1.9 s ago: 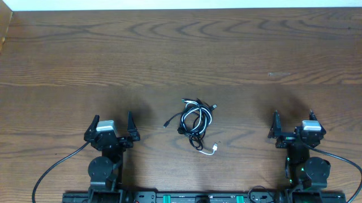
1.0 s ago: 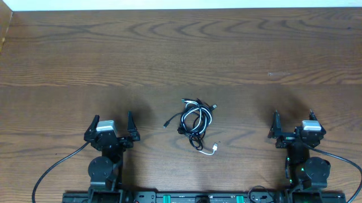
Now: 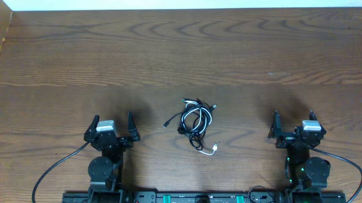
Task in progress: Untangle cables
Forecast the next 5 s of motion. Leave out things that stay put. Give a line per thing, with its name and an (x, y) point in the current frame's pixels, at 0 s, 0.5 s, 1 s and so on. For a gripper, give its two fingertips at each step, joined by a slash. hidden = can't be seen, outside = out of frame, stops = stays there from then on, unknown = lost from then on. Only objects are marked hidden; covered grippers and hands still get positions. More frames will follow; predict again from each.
robot's left gripper: (99, 116)/(130, 114) (99, 116)/(129, 114) (100, 117)/(130, 114) (104, 116)/(133, 114) (106, 115)/(134, 113) (109, 115)/(137, 114) (116, 113)/(143, 113) (120, 113)/(146, 114) (131, 112)/(156, 115) (162, 112)/(184, 125) (169, 111)/(188, 121)

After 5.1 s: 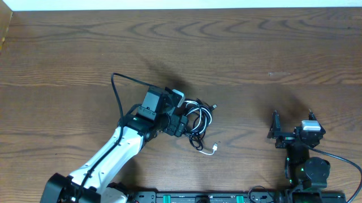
black cable: (195, 122) (195, 122) (195, 122) (191, 128) (190, 124) (192, 91) (192, 81) (196, 66) stops
white cable: (198, 122) (198, 122) (198, 122) (192, 128) (189, 125) (192, 89) (191, 81) (193, 65) stops
robot's left gripper: (169, 112)/(188, 122) (169, 115)/(185, 123) (174, 117)/(189, 125) (175, 122)/(187, 129) (180, 124)/(181, 124) (175, 77)/(176, 77) (174, 72)/(175, 73) (174, 57)/(176, 57) (174, 57)/(176, 57) (179, 59)/(181, 59) (178, 59)/(180, 59)
robot's right gripper: (275, 112)/(307, 113) (275, 112)/(307, 113) (275, 112)/(307, 113) (275, 112)/(307, 113) (275, 112)/(307, 113) (275, 112)/(307, 113) (276, 111)/(309, 111) (263, 114)/(292, 105) (247, 97)/(267, 78) (227, 72)/(230, 74) (212, 72)/(213, 74)

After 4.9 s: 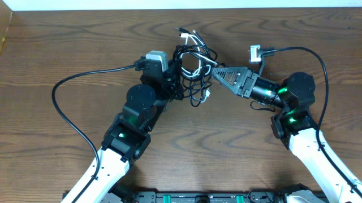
black cable: (197, 65) (198, 64) (192, 62) (191, 63) (196, 67) (203, 78) (210, 89) (216, 100) (220, 110) (224, 119) (225, 130)
white cable: (195, 64) (196, 62) (190, 58) (184, 57) (179, 59) (183, 65) (187, 71) (192, 80) (200, 93) (207, 105) (208, 109)
robot's left gripper: (178, 59)/(180, 59) (182, 60)/(184, 61) (171, 56)/(173, 56) (166, 54)/(167, 54) (157, 55)/(159, 55) (156, 66)/(158, 67) (156, 71)/(157, 71) (179, 78)/(180, 79) (194, 93)/(195, 94) (200, 96)/(200, 98) (200, 97)/(201, 98)
robot's right gripper: (213, 72)/(213, 74) (209, 74)/(209, 76) (210, 75)/(210, 75) (238, 83)/(238, 83) (269, 95)/(269, 95) (309, 95)/(309, 95) (295, 88)/(303, 94) (239, 106)/(246, 95) (213, 107)/(221, 90) (208, 102)/(212, 96) (210, 99)/(210, 99)

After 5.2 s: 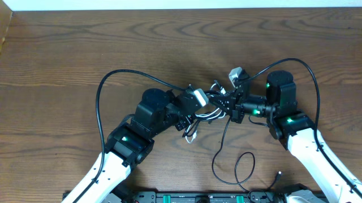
black cable: (225, 133) (228, 126) (229, 126) (230, 128) (229, 130) (229, 131) (226, 124) (217, 105) (215, 100) (213, 98) (207, 91)
white cable: (208, 109) (218, 99) (220, 98) (219, 100) (216, 105) (215, 106) (210, 96) (198, 79) (196, 78) (196, 76) (189, 70)
robot's left gripper: (201, 96)/(202, 97) (195, 84)/(211, 110) (178, 73)/(201, 92) (187, 75)/(208, 97) (200, 84)/(213, 107) (207, 94)/(208, 96) (204, 88)/(205, 89) (179, 72)/(181, 73) (179, 72)/(181, 72) (180, 72)/(181, 72) (170, 67)/(171, 67)
robot's right gripper: (210, 99)/(211, 99) (226, 87)/(226, 87) (226, 92)/(226, 91) (224, 92)/(225, 92) (222, 99)/(222, 99) (219, 102)/(219, 101) (217, 103)/(222, 83) (221, 93)/(229, 79) (222, 92)/(232, 83) (226, 81)/(240, 78) (224, 87)/(234, 77)

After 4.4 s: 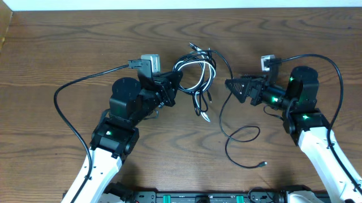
black cable: (214, 99) (208, 92) (201, 85) (204, 82) (214, 85) (214, 84) (212, 87) (213, 89) (215, 90) (218, 93) (220, 97)
white cable: (197, 77) (190, 71) (182, 65) (186, 61) (205, 69) (206, 69) (206, 73) (207, 75) (209, 76) (212, 78) (214, 80)
robot's left gripper: (180, 72)/(181, 72) (172, 68)/(173, 68) (164, 65)/(165, 64) (169, 63)/(170, 62) (186, 65)/(187, 65) (187, 65)/(188, 65) (188, 65)/(188, 65) (190, 67)/(190, 67) (193, 68)/(193, 68) (194, 69)/(195, 69) (196, 72)/(197, 72)
robot's right gripper: (226, 82)/(240, 79) (223, 88)/(233, 78) (218, 93)/(225, 81) (233, 73)/(247, 73) (230, 68)/(243, 65) (220, 76)/(229, 66) (219, 80)/(226, 67) (219, 82)/(226, 67) (220, 80)/(224, 68) (225, 71)/(225, 71) (230, 74)/(230, 74)

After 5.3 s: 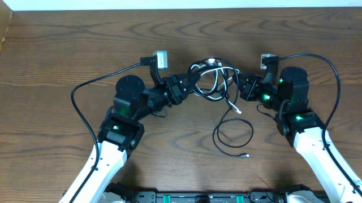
black cable: (222, 99) (218, 97) (216, 95) (223, 99) (224, 101) (222, 100) (224, 102) (226, 104) (228, 106) stops
white cable: (215, 82) (211, 77) (209, 76) (219, 85) (217, 88) (213, 85) (215, 88) (218, 90) (221, 92) stops
robot's left gripper: (198, 74)/(198, 74) (187, 66)/(187, 66) (192, 69)/(193, 69) (200, 78)/(200, 78) (200, 78)/(200, 79) (194, 74)/(195, 75) (200, 79)/(201, 79) (206, 83)/(206, 84) (210, 86)/(211, 87) stops
robot's right gripper: (235, 77)/(235, 77) (264, 74)/(264, 74) (254, 74)/(257, 75) (244, 68)/(248, 66) (232, 78)/(234, 75) (231, 82)/(233, 78) (230, 82)/(233, 77) (231, 80)/(234, 74) (237, 79)/(243, 78) (244, 81)/(250, 81) (245, 79)/(263, 85)

